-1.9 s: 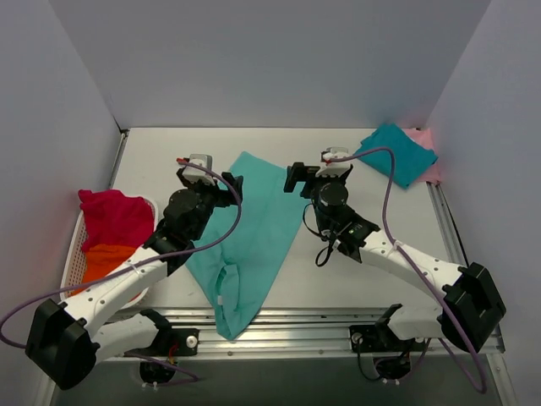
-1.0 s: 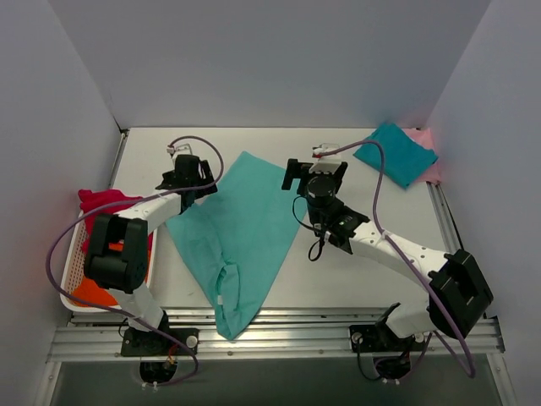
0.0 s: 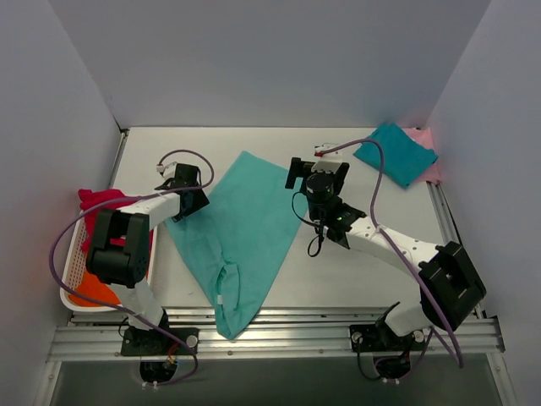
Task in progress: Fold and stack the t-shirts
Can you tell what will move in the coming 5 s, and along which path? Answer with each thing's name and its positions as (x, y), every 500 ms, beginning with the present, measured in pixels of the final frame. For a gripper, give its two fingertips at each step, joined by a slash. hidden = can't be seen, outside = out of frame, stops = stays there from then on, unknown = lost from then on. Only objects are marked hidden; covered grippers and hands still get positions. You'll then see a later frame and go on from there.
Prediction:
mint green t-shirt: (243, 235) (243, 235) (243, 233) (242, 234) (242, 234) (243, 235) (247, 239) (263, 249) (265, 250) (266, 247) (267, 246)
robot's left gripper: (181, 216)/(200, 205) (189, 212)/(189, 212) (183, 210)/(183, 210) (186, 211)/(186, 211) (187, 210)/(187, 210) (188, 211)/(188, 211) (188, 211)/(188, 211) (192, 210)/(192, 210) stops
robot's right gripper: (294, 168)/(327, 171) (298, 164)/(329, 168) (246, 131)/(274, 131) (244, 148)/(268, 150) (211, 158)/(234, 157) (230, 156)/(254, 157) (250, 162)/(274, 168) (303, 182)/(325, 196) (293, 173)/(319, 186) (310, 177)/(333, 189) (302, 167)/(325, 179)

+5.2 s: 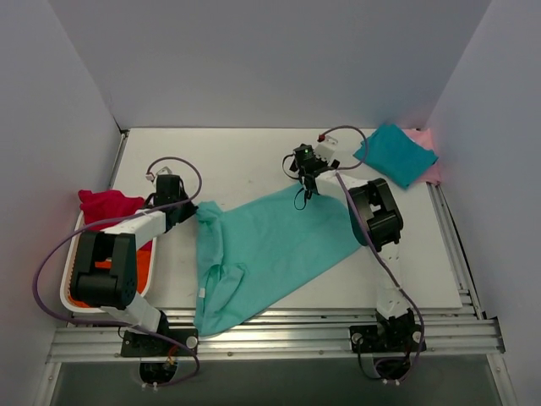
mint green t-shirt: (268, 245) (267, 246) (264, 243) (272, 207) (296, 177) (308, 237) (276, 230) (271, 210) (274, 203) stops
robot's left gripper: (194, 209)/(194, 209) (192, 209)/(192, 209) (191, 206)/(191, 206) (178, 140)/(178, 140) (168, 175)/(168, 175) (180, 136)/(180, 136) (196, 145)/(201, 139) (180, 125)/(184, 115) (171, 110)/(189, 103) (222, 213)/(249, 215) (191, 258)/(217, 246)
robot's right gripper: (301, 165)/(322, 176) (311, 174)/(313, 175) (314, 178)/(315, 179) (338, 121)/(340, 121) (473, 151)/(473, 152) (467, 113)/(469, 114) (358, 158)/(359, 159) (340, 132)/(358, 146) (352, 144)/(375, 161) (342, 184)/(368, 202) (345, 209)/(372, 230)

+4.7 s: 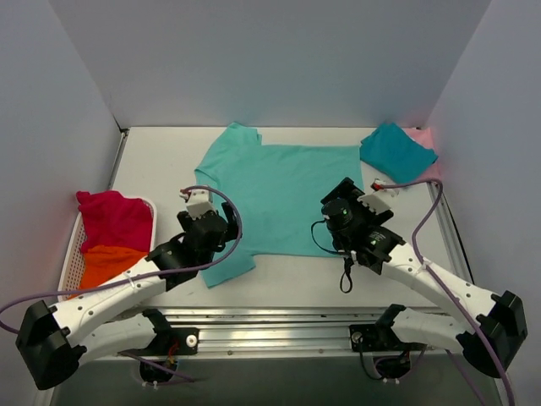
robot's left gripper: (207, 224)/(235, 219) (184, 279)/(209, 265) (204, 272)/(222, 259) (208, 267)/(209, 267) (204, 252)/(204, 252) (205, 248)/(205, 248) (205, 248)/(205, 248) (205, 248)/(205, 248) (205, 249)/(205, 249) (203, 248)/(203, 248) (205, 237)/(205, 237)
robot's right gripper: (336, 190)/(363, 211) (346, 212)/(374, 232) (348, 211)/(377, 231) (343, 215)/(371, 235) (348, 240)/(369, 263) (340, 239)/(357, 259) (352, 248)/(362, 260) (352, 248)/(364, 262) (358, 252)/(361, 255) (364, 251)/(365, 252) (366, 243)/(367, 244)

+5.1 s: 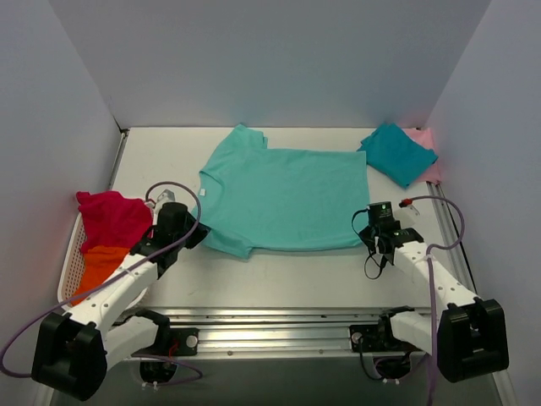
mint green t-shirt: (281, 197) (284, 185) (288, 180) (287, 181) (287, 181) (288, 181) (288, 181) (288, 180) (288, 176) stops
robot's left gripper: (208, 229)/(208, 229) (212, 190)/(214, 188) (200, 173)/(215, 157) (182, 171)/(201, 155) (211, 205)/(211, 205) (216, 204)/(216, 204) (221, 207)/(221, 207) (222, 206)/(222, 206) (222, 206)/(222, 206) (224, 204)/(224, 204) (221, 201)/(221, 201)
robot's right gripper: (366, 237)/(367, 238) (366, 203)/(369, 206) (358, 173)/(376, 193) (360, 154)/(380, 176) (272, 183)/(273, 183) (255, 194)/(256, 194) (257, 200)/(258, 201) (257, 199)/(258, 200) (259, 186)/(261, 186) (257, 150)/(263, 154) (288, 135)/(310, 149)

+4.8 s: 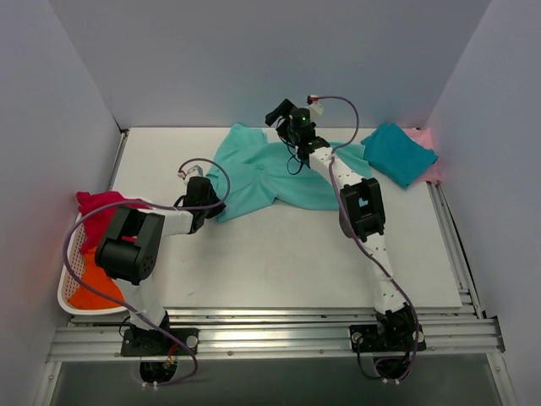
mint green t-shirt: (287, 174) (286, 174) (287, 174) (292, 181) (295, 198) (296, 204) stops
robot's left gripper: (223, 204)/(223, 204) (220, 201)/(220, 201) (232, 204)/(232, 204) (223, 209)/(223, 209) (206, 234)/(206, 234) (209, 215)/(209, 215) (219, 170)/(223, 169) (221, 138)/(238, 132) (235, 144)/(251, 137) (246, 147)/(255, 143) (248, 150)/(248, 150)
robot's right gripper: (265, 118)/(284, 132) (339, 150)/(358, 168) (366, 192)/(367, 193) (372, 198)/(373, 199) (377, 226)/(378, 227) (390, 205)/(400, 227) (368, 178)/(381, 197) (360, 163)/(372, 180) (370, 154)/(381, 171) (371, 157)/(381, 174) (368, 166)/(378, 183)

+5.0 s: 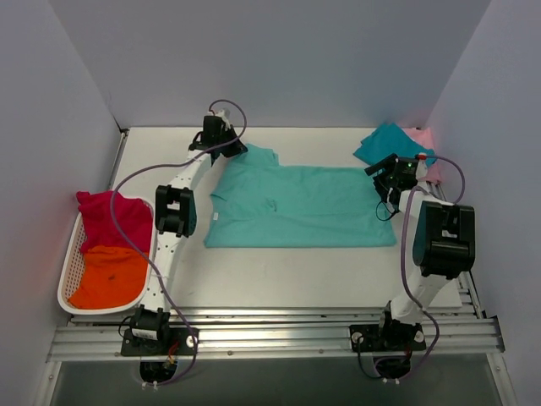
mint green t-shirt: (296, 204) (289, 198) (289, 198) (289, 198) (290, 198) (291, 196) (295, 192) (294, 197) (295, 200) (294, 207) (296, 209)
robot's left gripper: (246, 151)/(246, 151) (232, 150)/(232, 150) (232, 150)/(232, 150) (232, 150)/(232, 150) (232, 150)/(232, 150) (230, 152)/(230, 152) (227, 142)/(227, 142) (228, 154)/(228, 154) (229, 160)/(229, 160) (223, 174)/(223, 174) (208, 212)/(234, 212)
robot's right gripper: (367, 170)/(377, 187) (370, 154)/(381, 169) (361, 148)/(372, 162) (356, 153)/(362, 161) (358, 161)/(359, 162) (364, 145)/(365, 146) (362, 149)/(364, 150) (360, 161)/(361, 162) (362, 161)/(363, 162) (369, 170)/(370, 171) (367, 178)/(385, 197)

